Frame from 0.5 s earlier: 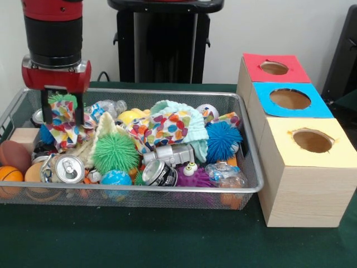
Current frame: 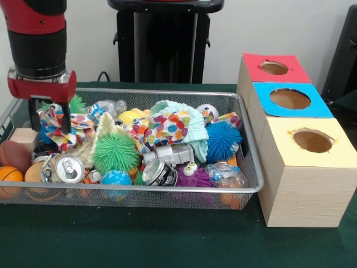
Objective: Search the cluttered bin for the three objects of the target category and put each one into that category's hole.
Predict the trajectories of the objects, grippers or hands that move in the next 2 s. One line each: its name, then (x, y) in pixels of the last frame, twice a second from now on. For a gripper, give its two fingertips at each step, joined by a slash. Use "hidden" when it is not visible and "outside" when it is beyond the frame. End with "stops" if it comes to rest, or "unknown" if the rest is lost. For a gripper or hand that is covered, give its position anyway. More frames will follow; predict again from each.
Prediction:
multicolored polka-dot cloth: (66, 127) (71, 133) (74, 134) (76, 136) (81, 139)
robot gripper: (36, 130)/(67, 133) (49, 138)/(79, 140) (62, 138)/(93, 140) (67, 150)/(97, 150) (77, 160)/(105, 160)

